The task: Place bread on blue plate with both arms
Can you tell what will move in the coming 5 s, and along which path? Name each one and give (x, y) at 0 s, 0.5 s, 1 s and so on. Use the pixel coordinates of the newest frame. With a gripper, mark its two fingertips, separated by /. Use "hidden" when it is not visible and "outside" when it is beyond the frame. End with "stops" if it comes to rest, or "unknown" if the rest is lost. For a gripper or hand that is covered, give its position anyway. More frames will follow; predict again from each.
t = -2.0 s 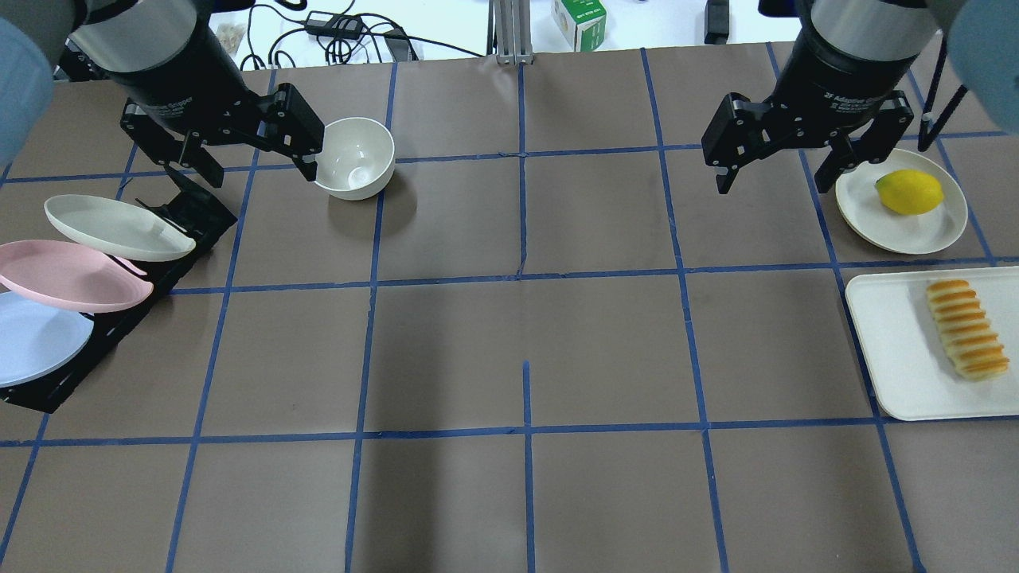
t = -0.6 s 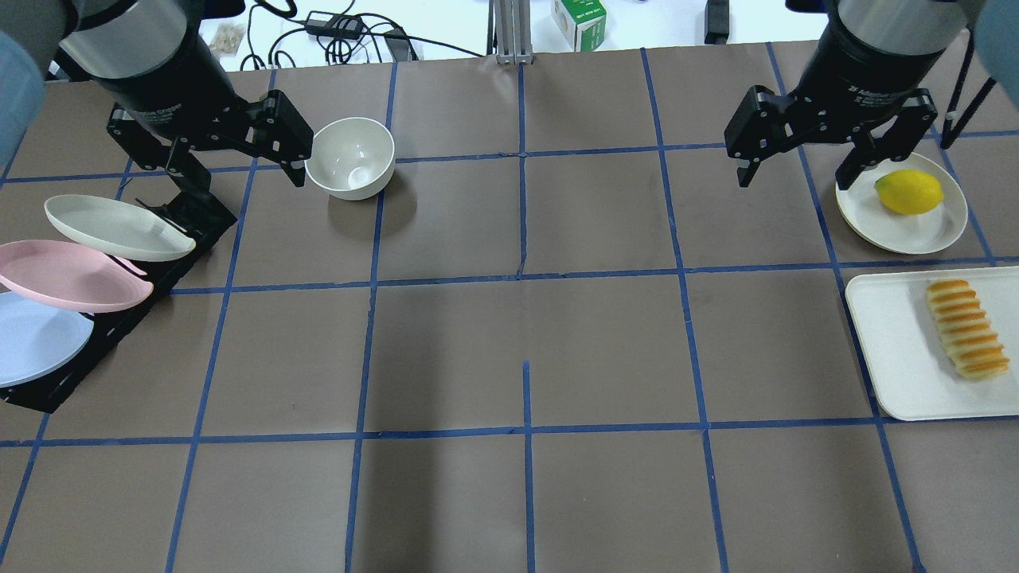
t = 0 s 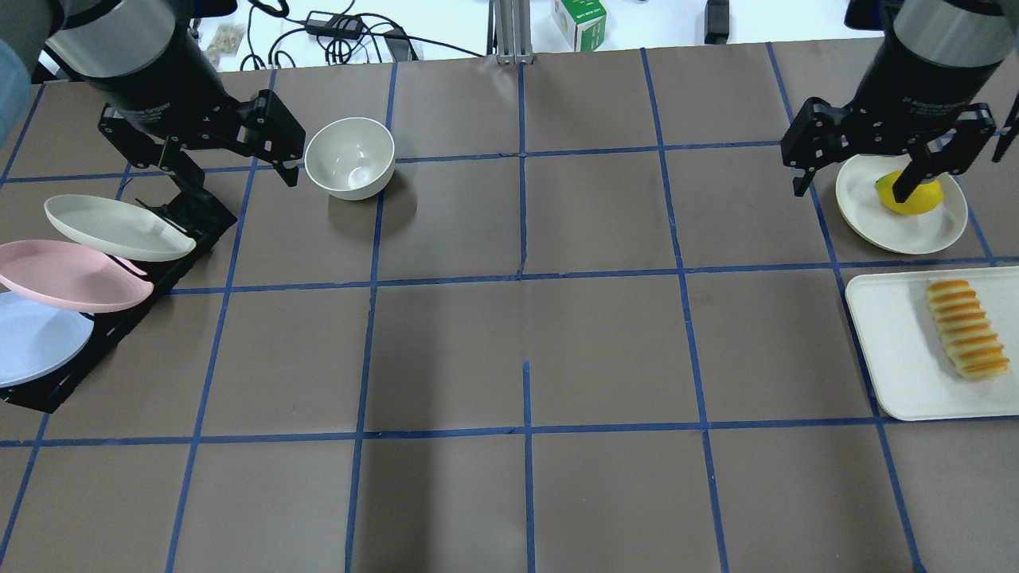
ridged bread loaf: (966, 328) (966, 328) (966, 328) (966, 328) (966, 328) (966, 328) (966, 328) (966, 328) (964, 325) (974, 303) (951, 274)
robot's left gripper: (207, 185)/(293, 180) (207, 189)/(293, 185) (136, 190)/(223, 176) outside/(17, 220) outside outside outside outside outside outside outside
robot's right gripper: (799, 190)/(891, 196) (860, 186)/(949, 194) (912, 208)/(995, 212) (957, 256)/outside (961, 273)/outside (937, 300)/(1002, 303) (932, 315)/(995, 316) (929, 319)/(989, 321) (948, 318)/(971, 319) (963, 294)/(978, 295) (942, 261)/(952, 263)

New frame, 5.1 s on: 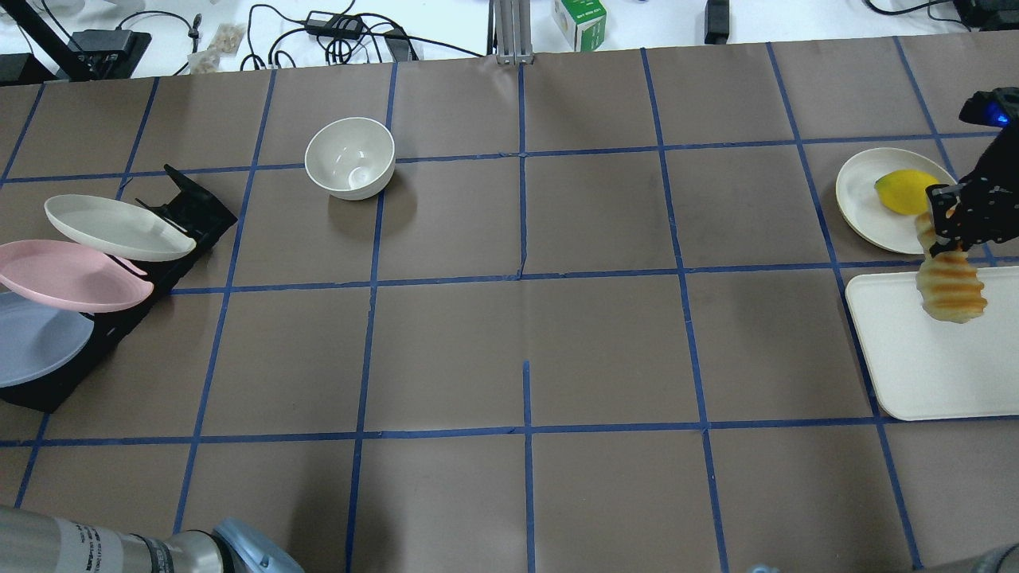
ridged bread loaf: (947, 271) (871, 251) (788, 246) (743, 241) (730, 243) (711, 240) (703, 242) (673, 240) (643, 250) (590, 263) (548, 274)
blue plate: (19, 339) (21, 342) (11, 338) (10, 338) (54, 328) (251, 238) (420, 216) (517, 249) (528, 290) (527, 304) (527, 304)
robot's left gripper: outside outside outside outside outside (180, 269)/(180, 269) (378, 248)/(378, 248) (464, 285)/(464, 285) (479, 326)/(479, 326) (447, 323)/(463, 311) (357, 287)/(414, 257)
robot's right gripper: (936, 258)/(946, 260) (866, 238)/(876, 241) (782, 229)/(793, 232) (735, 223)/(745, 224) (722, 225)/(733, 226) (705, 222)/(715, 223) (698, 223)/(708, 224) (666, 223)/(676, 223) (636, 230)/(645, 230) (583, 242)/(592, 242) (541, 250)/(549, 251)

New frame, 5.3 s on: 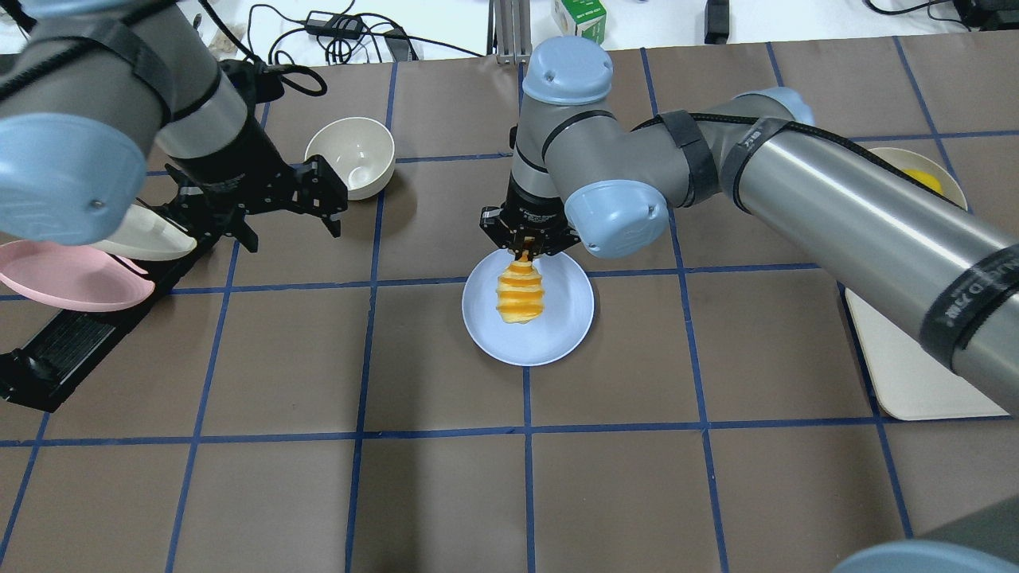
ridged bread loaf: (519, 282) (510, 292) (509, 305) (518, 310) (509, 304) stops
robot's left gripper: (262, 247)/(337, 232) (213, 203)/(298, 195) (215, 159)/(300, 151) (219, 168)/(303, 158) (227, 171)/(310, 161) (233, 172)/(315, 162) (234, 170)/(317, 160) (215, 162)/(301, 153) (197, 155)/(285, 148) (199, 157)/(286, 150) (202, 162)/(289, 155)
robot's right gripper: (519, 262)/(527, 263) (515, 279)/(522, 281) (510, 291)/(517, 293) (517, 296)/(525, 297) (501, 284)/(542, 290) (505, 252)/(565, 262) (606, 205)/(674, 210) (746, 198)/(829, 205) (751, 193)/(840, 203) (721, 198)/(810, 204) (715, 200)/(804, 203)

